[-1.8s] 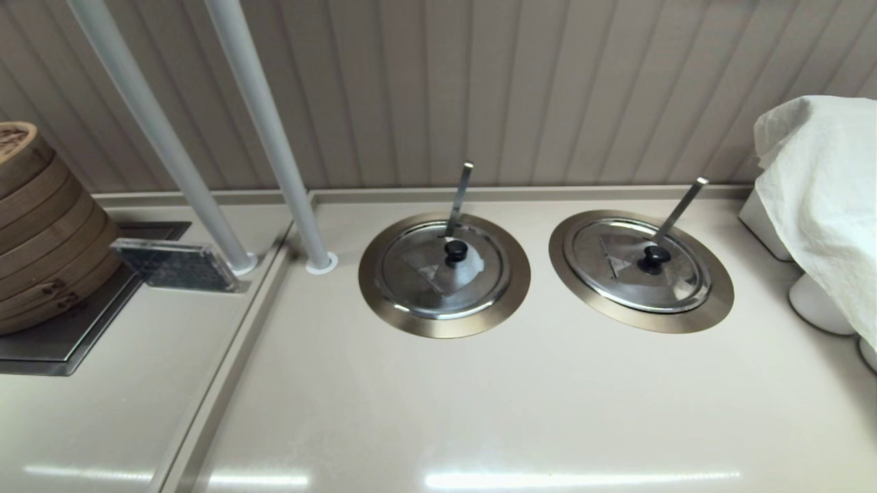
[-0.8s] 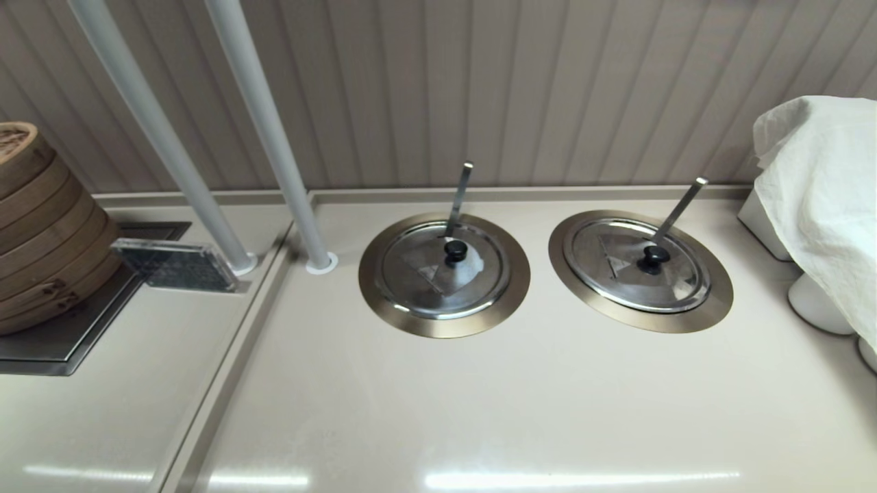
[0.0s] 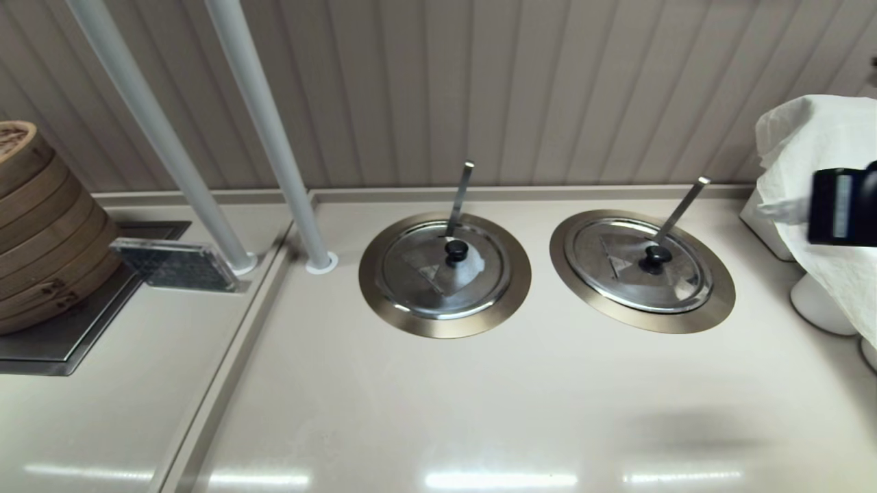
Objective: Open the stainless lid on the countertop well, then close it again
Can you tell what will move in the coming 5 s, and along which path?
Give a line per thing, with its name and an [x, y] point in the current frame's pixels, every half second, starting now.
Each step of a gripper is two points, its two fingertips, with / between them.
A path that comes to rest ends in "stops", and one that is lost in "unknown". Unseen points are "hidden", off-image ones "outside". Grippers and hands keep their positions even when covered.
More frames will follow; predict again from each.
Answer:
robot's right gripper: [757, 216]/[758, 216] [691, 216]/[692, 216] [689, 224]/[690, 224] [688, 223]/[726, 230] [652, 216]/[706, 228] [629, 237]/[685, 250] [623, 241]/[679, 254] [616, 244]/[673, 257] [612, 246]/[669, 260] [610, 242]/[666, 256] [608, 240]/[665, 253]

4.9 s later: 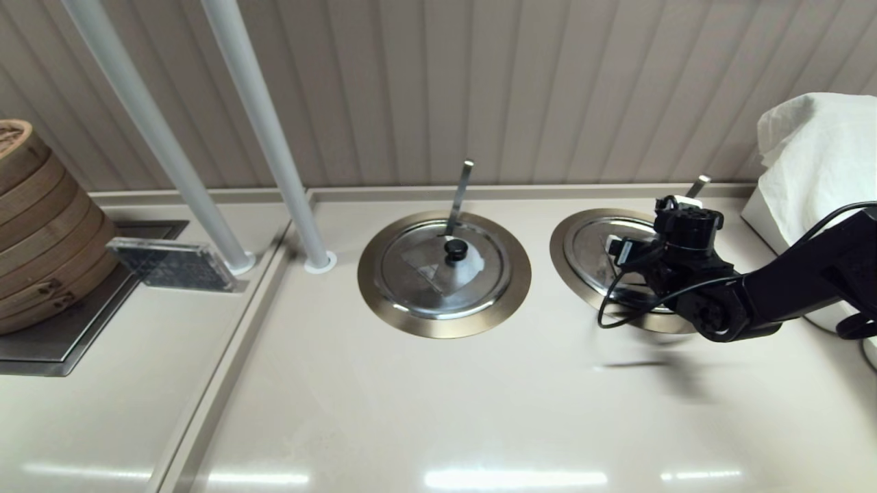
robot's right gripper: [608, 241]/[665, 254] [604, 231]/[661, 245] [589, 223]/[647, 237] [565, 230]/[623, 242] [542, 261]/[598, 268] [524, 257]/[583, 263] [572, 224]/[634, 233] [630, 209]/[696, 219] [625, 226]/[686, 238] [618, 241]/[677, 254] [610, 239]/[668, 253]

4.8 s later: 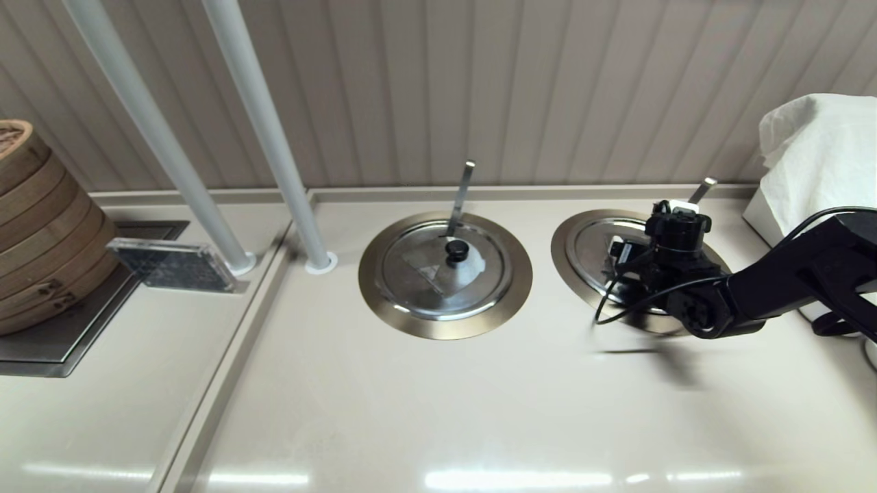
steel ladle: [681, 219] [675, 215] [665, 211] [663, 211] [672, 217] [680, 222] [677, 220] [674, 217] [672, 214] [666, 214] [660, 214]
robot's right gripper: [614, 242]/[672, 256] [607, 233]/[665, 248] [605, 225]/[663, 241] [607, 235]/[665, 249] [615, 251]/[674, 262] [607, 266]/[666, 273] [603, 259]/[661, 268] [605, 249]/[662, 262] [604, 242]/[661, 256] [603, 235]/[661, 249] [606, 249]/[663, 260]

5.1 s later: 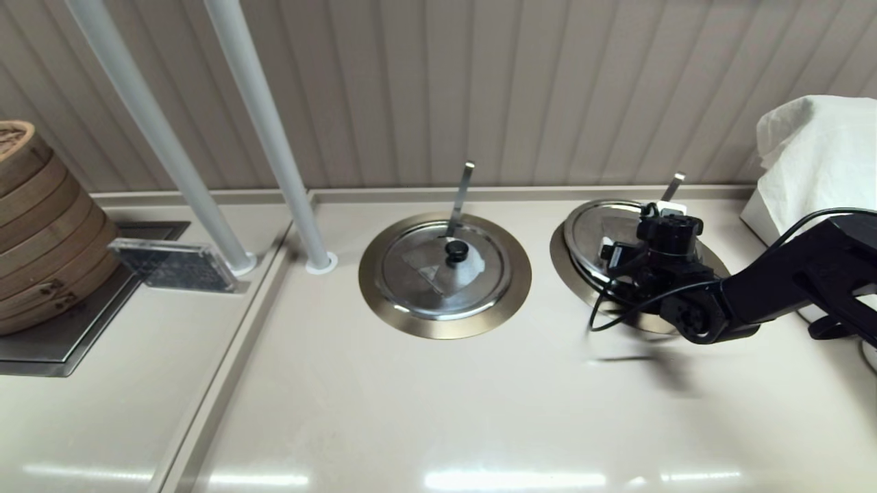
steel ladle: [658, 214] [661, 215] [662, 215] [662, 215] hidden [665, 215] [665, 215] [667, 216] [676, 218] stops
robot's right gripper: [605, 254]/[663, 264] [599, 266]/[659, 274] [596, 265]/[655, 273] [592, 276]/[652, 281] [609, 234]/[670, 248] [622, 214]/[681, 232] [617, 236]/[673, 252] [609, 254]/[666, 266] [607, 257]/[665, 268] [612, 234]/[670, 249] [611, 234]/[669, 250]

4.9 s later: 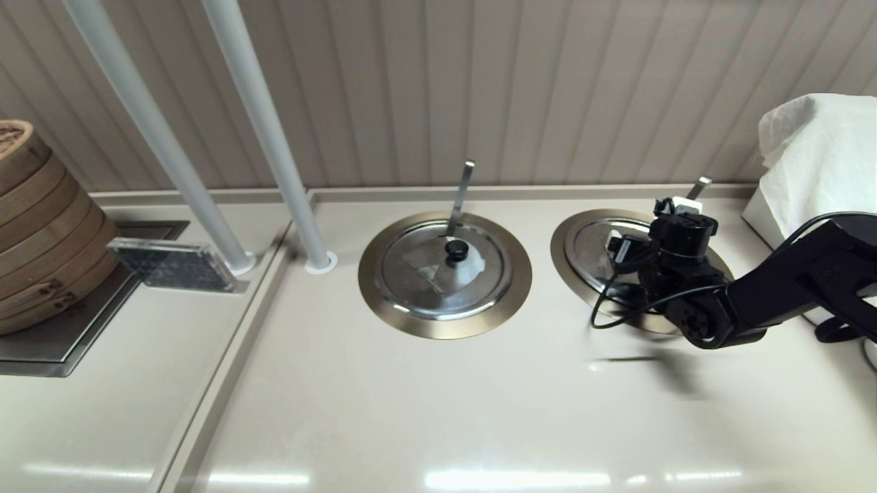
robot's right gripper: [612, 234]/[669, 249] [611, 225]/[669, 240] [608, 213]/[667, 229] [607, 212]/[666, 228] [600, 213]/[659, 229] [594, 213]/[653, 228] [588, 211]/[647, 226] [577, 209]/[637, 224] [567, 211]/[627, 225] [555, 212]/[616, 225] [541, 196]/[607, 210]

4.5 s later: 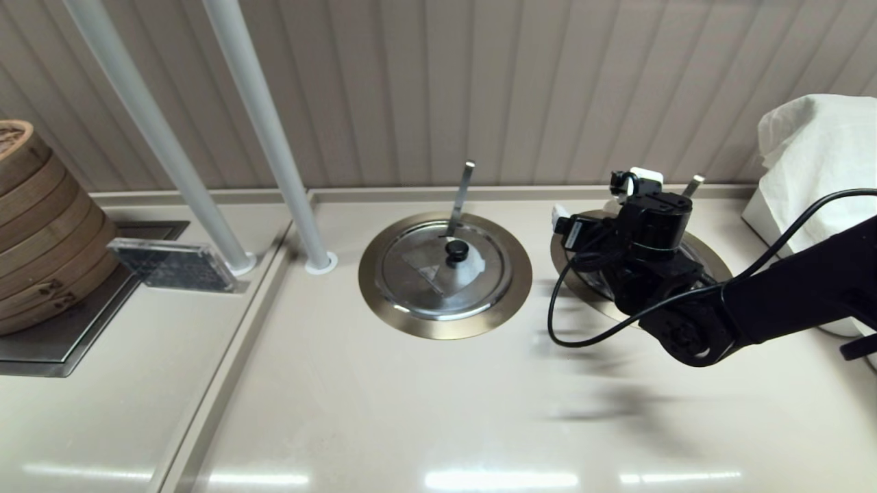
steel ladle: [671, 218] hidden hidden hidden hidden [685, 229] stops
robot's right gripper: [556, 213]/[616, 225] [541, 198]/[606, 211] [593, 182]/[661, 194] [634, 200]/[697, 215] [622, 199]/[680, 213] [618, 200]/[672, 213] [605, 191]/[660, 206] [621, 184]/[690, 196] [666, 228]/[741, 230] [669, 228]/[740, 235] [641, 210]/[695, 232]

